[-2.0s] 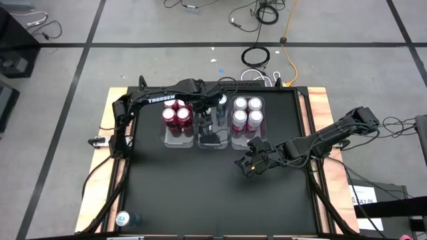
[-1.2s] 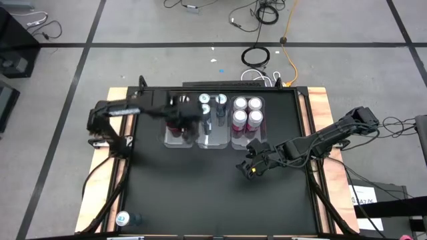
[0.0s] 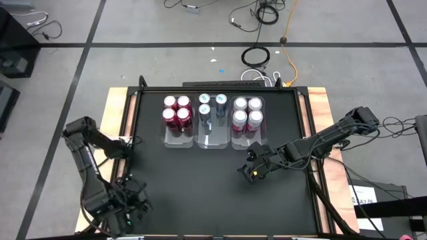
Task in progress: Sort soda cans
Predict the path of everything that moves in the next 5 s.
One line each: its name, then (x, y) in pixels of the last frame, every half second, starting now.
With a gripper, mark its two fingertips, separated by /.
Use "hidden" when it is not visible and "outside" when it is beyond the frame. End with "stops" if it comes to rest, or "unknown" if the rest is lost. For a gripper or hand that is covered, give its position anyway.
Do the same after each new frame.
blue can with white top: (129, 219) (129, 219) (129, 219) (129, 219) (129, 219) (129, 219) (128, 219) (139, 211) (169, 193) (193, 155) (213, 122)
left gripper: (148, 210)/(133, 223) (136, 211)/(124, 225) (134, 211)/(123, 225) (134, 212)/(124, 225) (133, 213)/(125, 225) (133, 214)/(126, 225) (132, 214)/(126, 225) (143, 207)/(137, 217) (173, 189)/(167, 199) (196, 151)/(189, 161) (216, 119)/(207, 126)

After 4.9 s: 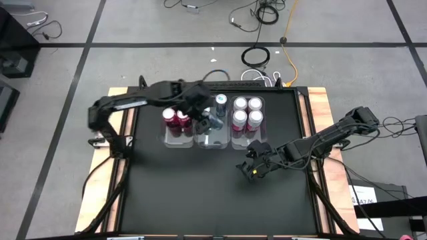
left gripper: (213, 117)/(206, 126) (221, 123)/(210, 126) (222, 122)/(211, 125) (223, 121)/(211, 124) (225, 121)/(210, 124) (220, 126)/(205, 131) (211, 131)/(198, 139) (200, 136)/(192, 147) (190, 142)/(186, 154) (182, 139)/(181, 152) (174, 136)/(172, 150)
right gripper: (236, 166)/(246, 177) (235, 161)/(244, 173) (235, 161)/(244, 173) (235, 161)/(244, 173) (235, 162)/(244, 174) (238, 168)/(248, 178) (241, 169)/(251, 180) (245, 166)/(252, 180) (248, 163)/(254, 179) stops

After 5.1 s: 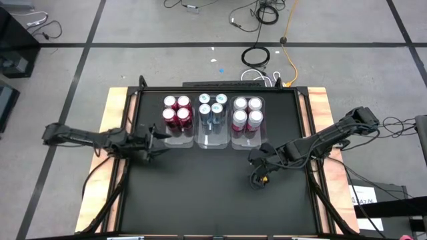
right gripper: (249, 161)/(253, 177) (249, 161)/(253, 177) (249, 161)/(253, 177) (249, 160)/(253, 177) (250, 158)/(252, 177) (256, 151)/(258, 169) (263, 143)/(265, 159) (267, 137)/(269, 153) stops

